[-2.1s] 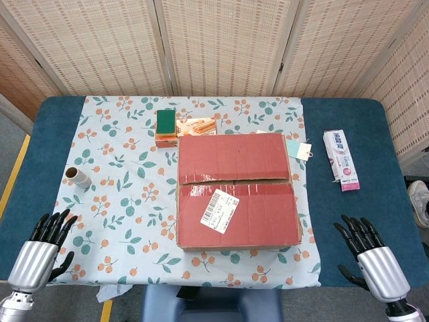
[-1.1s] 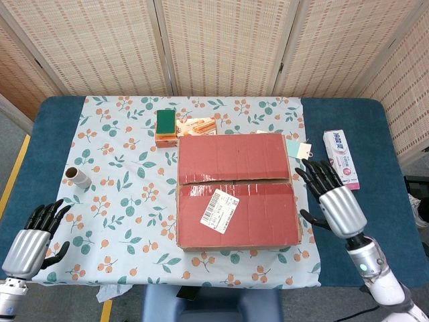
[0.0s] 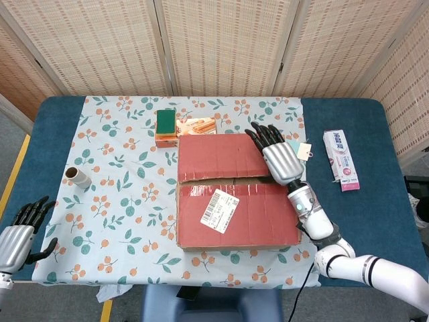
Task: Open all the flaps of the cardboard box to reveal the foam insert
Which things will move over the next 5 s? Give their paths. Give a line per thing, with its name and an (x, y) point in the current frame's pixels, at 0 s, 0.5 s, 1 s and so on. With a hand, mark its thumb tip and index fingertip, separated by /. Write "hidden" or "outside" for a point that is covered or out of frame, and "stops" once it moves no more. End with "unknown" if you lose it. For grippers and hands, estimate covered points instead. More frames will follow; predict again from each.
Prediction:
red and brown cardboard box: (237, 192) (234, 184) (233, 175) (234, 179) (235, 187) (235, 187) (235, 187) (235, 187) (236, 195) (236, 205) (236, 207)
left robot hand: (56, 238)/(55, 202) (48, 234)/(44, 198) (41, 232)/(37, 196) (41, 231)/(37, 196) (45, 230)/(41, 196) (45, 229)/(41, 195) (46, 230)/(42, 195) (48, 230)/(45, 196) (49, 230)/(46, 196) (50, 231)/(46, 196) (43, 231)/(38, 197)
right robot hand: (260, 178)/(245, 130) (249, 131)/(246, 82) (253, 100)/(258, 51) (262, 120)/(265, 71) (269, 165)/(270, 131) (276, 188)/(276, 173) (285, 206)/(277, 181) (296, 226)/(280, 185) (315, 257)/(293, 210) (329, 281)/(304, 230) (275, 239)/(264, 208)

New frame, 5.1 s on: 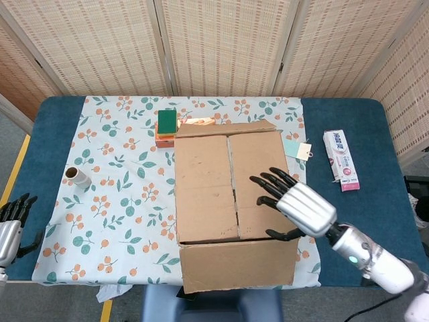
red and brown cardboard box: (236, 207) (236, 207) (236, 207) (236, 207) (238, 206) (241, 205) (243, 205) stops
left robot hand: (42, 231)/(37, 197) (40, 231)/(36, 196) (39, 231)/(34, 196) (38, 231)/(34, 196) (40, 231)/(35, 197) (44, 232)/(41, 197) (54, 230)/(53, 196) (65, 227)/(67, 194) (120, 211)/(136, 197) (180, 209)/(195, 206) (217, 214)/(230, 211)
right robot hand: (266, 231)/(258, 204) (230, 219)/(232, 200) (220, 215)/(227, 200) (223, 213)/(230, 198) (234, 205)/(242, 191) (261, 195)/(272, 182) (306, 199)/(316, 187) (355, 211)/(361, 199) (369, 225)/(372, 213) (380, 223)/(382, 212) (380, 217)/(381, 206)

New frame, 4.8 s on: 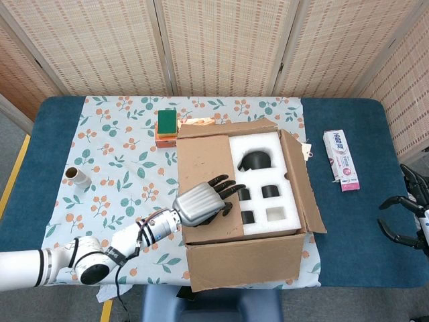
red and brown cardboard box: (245, 205) (245, 205) (245, 205) (245, 205) (244, 205) (244, 204) (244, 205) (233, 203) (241, 205) stops
left robot hand: (212, 218)/(225, 215) (226, 209)/(239, 205) (229, 199)/(244, 191) (228, 200)/(242, 192) (222, 198)/(236, 190) (213, 190)/(226, 180) (189, 177)/(198, 168) (140, 169)/(149, 160) (90, 179)/(101, 153) (38, 212)/(31, 171) (17, 235)/(1, 197)
right robot hand: (378, 219)/(380, 208) (382, 213)/(383, 203) (383, 210)/(384, 201) (382, 212)/(383, 202) (379, 215)/(380, 205) (376, 219)/(376, 208) (373, 220)/(373, 208) (368, 221)/(368, 209) (366, 217)/(370, 198) (355, 213)/(369, 173) (340, 215)/(348, 177)

